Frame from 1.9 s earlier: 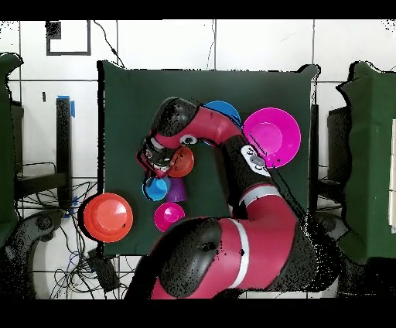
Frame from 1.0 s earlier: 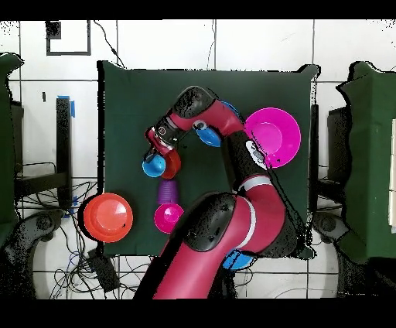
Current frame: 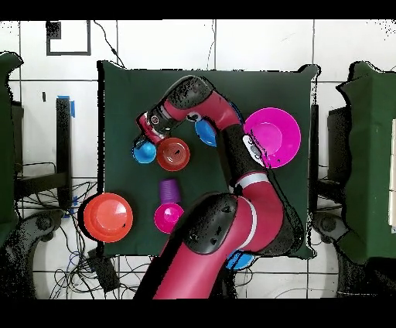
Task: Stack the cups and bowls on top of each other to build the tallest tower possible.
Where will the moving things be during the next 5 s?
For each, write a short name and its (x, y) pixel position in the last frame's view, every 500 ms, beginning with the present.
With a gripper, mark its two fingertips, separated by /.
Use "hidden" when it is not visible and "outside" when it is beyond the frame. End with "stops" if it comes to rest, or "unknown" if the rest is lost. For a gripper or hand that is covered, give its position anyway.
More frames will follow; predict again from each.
blue cup: (145, 152) (152, 149) (165, 146) (181, 149) (183, 159) (167, 166) (159, 172) (156, 175) (159, 170) (170, 156) (181, 148)
small red-orange bowl: (173, 154) (174, 154) (174, 155) (174, 155) (174, 155) (174, 155) (169, 160) (165, 164) (167, 162) (177, 154) (180, 148)
purple ribbed cup: (170, 191) (176, 191) (184, 191) (193, 190) (198, 189) (197, 189) (192, 190) stops
gripper: (136, 144)/(136, 144) (143, 140)/(143, 140) (156, 137)/(156, 137) (174, 138)/(174, 138) (177, 150)/(177, 150) (160, 157)/(160, 157) (152, 161)/(152, 161) (149, 168)/(149, 168) (150, 164)/(150, 164) (161, 149)/(161, 149) (173, 138)/(173, 138)

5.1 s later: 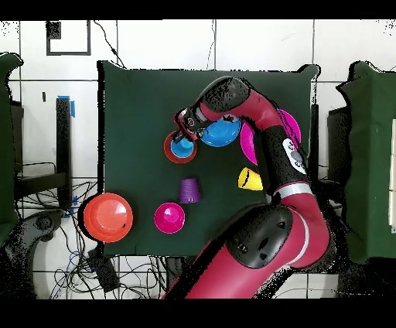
blue cup: (183, 147) (184, 161) (181, 174) (174, 171) (166, 162) (165, 159) (170, 161) (182, 160) (190, 160) (209, 158) (227, 155)
small red-orange bowl: (181, 147) (185, 153) (187, 161) (181, 166) (175, 164) (173, 163) (179, 163) (191, 160) (198, 158) (209, 161) (210, 160)
gripper: (175, 138)/(175, 138) (180, 149)/(180, 149) (173, 168)/(173, 168) (167, 164)/(167, 164) (161, 152)/(161, 152) (160, 150)/(160, 150) (164, 153)/(164, 153) (176, 152)/(176, 152) (183, 152)/(183, 152) (200, 151)/(200, 151) (219, 147)/(219, 147)

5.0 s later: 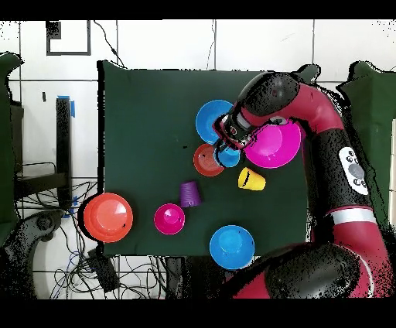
blue cup: (227, 155) (223, 162) (205, 180) (200, 181) (201, 176) (200, 175) (198, 176) (201, 173) (204, 166) (205, 165) (200, 168)
small red-orange bowl: (210, 160) (210, 160) (210, 160) (209, 161) (207, 163) (207, 166) (207, 171) (208, 172) (208, 172) (205, 171) (204, 171)
gripper: (220, 147)/(220, 147) (212, 157)/(212, 157) (194, 174)/(194, 174) (192, 173)/(192, 173) (194, 168)/(194, 168) (193, 168)/(193, 168) (190, 169)/(190, 169) (187, 161)/(195, 169) (192, 151)/(198, 160) (196, 148)/(202, 157) (203, 155)/(210, 165)

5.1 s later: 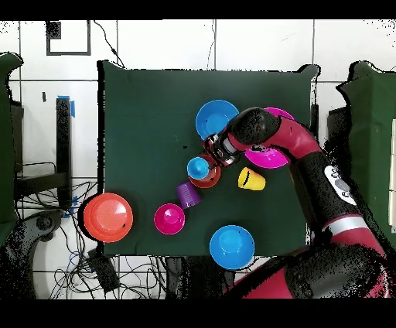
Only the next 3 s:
gripper: (203, 156)/(210, 165) (202, 167)/(210, 178) (204, 176)/(214, 188) (208, 164)/(219, 175) (197, 156)/(209, 165) (181, 153)/(193, 160) (174, 150)/(186, 156)

